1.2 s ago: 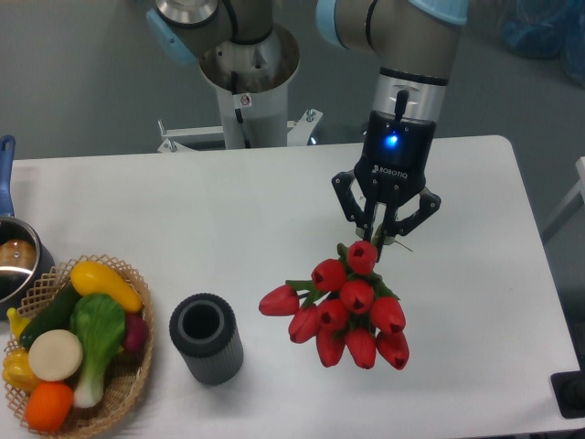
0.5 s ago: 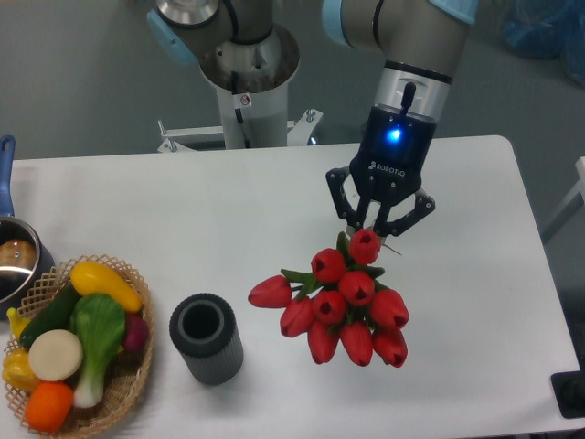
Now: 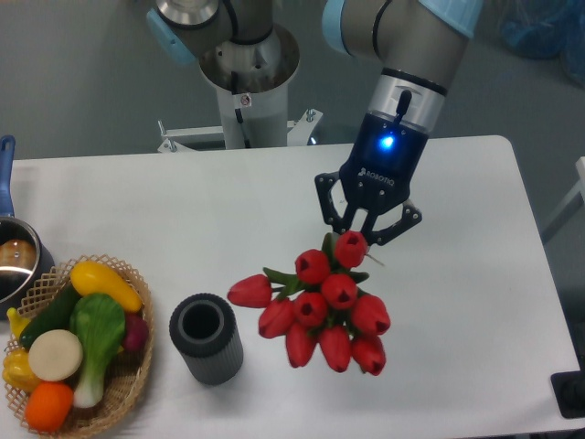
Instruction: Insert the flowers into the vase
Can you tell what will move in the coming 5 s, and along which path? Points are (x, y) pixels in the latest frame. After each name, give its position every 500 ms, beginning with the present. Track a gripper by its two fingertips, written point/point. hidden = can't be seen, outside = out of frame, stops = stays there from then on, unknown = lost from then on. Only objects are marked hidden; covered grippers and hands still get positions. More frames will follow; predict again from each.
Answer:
red tulip bouquet: (320, 302) (254, 289) (183, 257) (152, 221) (157, 207) (169, 216) (178, 232) (183, 245) (184, 258) (183, 270) (182, 280)
gripper: (352, 268)/(340, 263) (296, 279)/(285, 271) (230, 274)/(220, 264) (200, 261)/(192, 250) (185, 259)/(178, 247) (193, 266)/(186, 254) (198, 276)/(191, 264) (199, 283)/(193, 272) (203, 296)/(196, 285) (198, 302)/(192, 291) (201, 312)/(195, 302)

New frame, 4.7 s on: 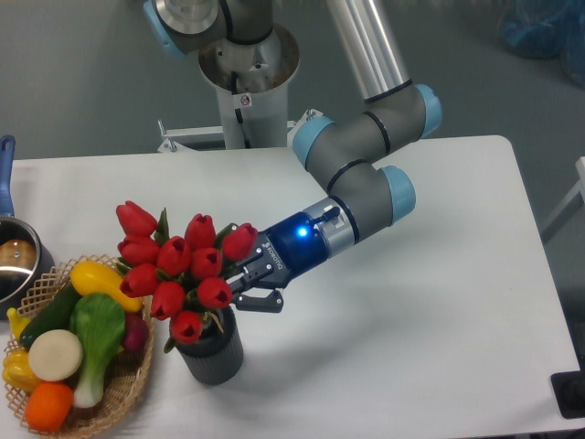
red tulip bouquet: (183, 274) (181, 284) (181, 293) (183, 296) (183, 295) (179, 298) (167, 309) (173, 312) (171, 310) stops
gripper: (199, 307)/(193, 296) (196, 314)/(190, 303) (198, 322)/(192, 312) (200, 326)/(195, 315) (200, 324)/(194, 313) (201, 325)/(193, 311) (206, 329)/(193, 307) (220, 336)/(195, 292) (257, 327)/(222, 279) (316, 311)/(274, 270) (419, 261)/(370, 235)

